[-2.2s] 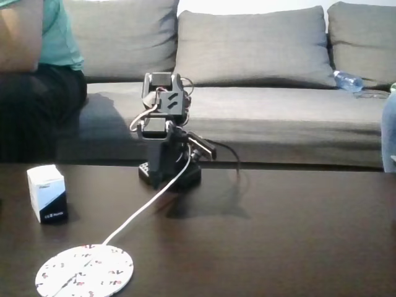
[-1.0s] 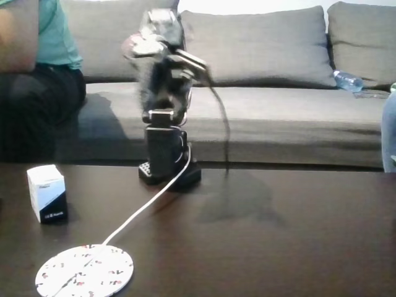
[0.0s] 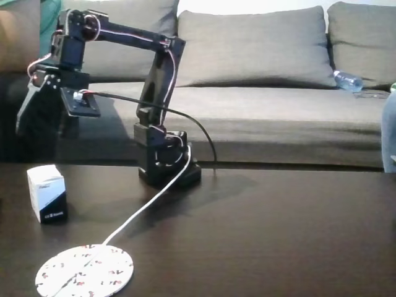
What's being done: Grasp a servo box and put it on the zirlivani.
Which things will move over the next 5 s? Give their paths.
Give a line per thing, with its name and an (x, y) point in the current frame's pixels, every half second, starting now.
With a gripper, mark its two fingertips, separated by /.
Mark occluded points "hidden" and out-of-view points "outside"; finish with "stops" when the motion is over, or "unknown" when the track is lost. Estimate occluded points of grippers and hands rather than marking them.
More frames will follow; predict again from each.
white, blue and black servo box: (48, 194) (48, 194) (48, 194) (48, 194) (48, 194) (47, 194) (46, 194) (48, 180) (65, 167) (85, 191) (92, 208)
gripper: (57, 140)/(20, 138) (55, 165)/(18, 165) (69, 165)/(33, 169) (76, 159)/(41, 166) (56, 167)/(19, 178) (52, 180)/(15, 192) (52, 185)/(26, 193) (53, 174)/(35, 180) (62, 161)/(43, 164) (93, 173)/(78, 176) (87, 197)/(71, 202)

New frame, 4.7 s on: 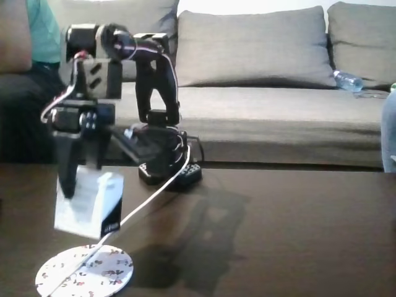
white, blue and black servo box: (88, 202) (94, 212) (85, 217) (83, 233) (84, 236) (79, 237) (78, 238) (70, 241) stops
gripper: (88, 194)/(72, 199) (91, 205)/(75, 211) (83, 210)/(67, 216) (82, 224)/(66, 233) (83, 226)/(67, 236) (80, 226)/(59, 238) (79, 226)/(57, 238) (79, 225)/(49, 243) (79, 225)/(49, 243) (79, 224)/(44, 246) (81, 215)/(47, 236)

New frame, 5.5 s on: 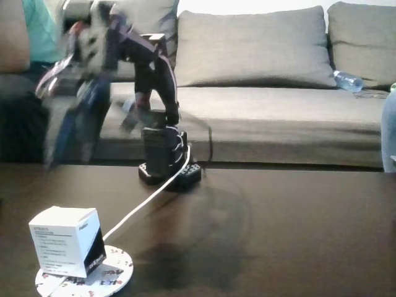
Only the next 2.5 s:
gripper: (89, 162)/(58, 169) (145, 172)/(144, 172) (167, 198)/(167, 198) (166, 190)/(166, 190) stops

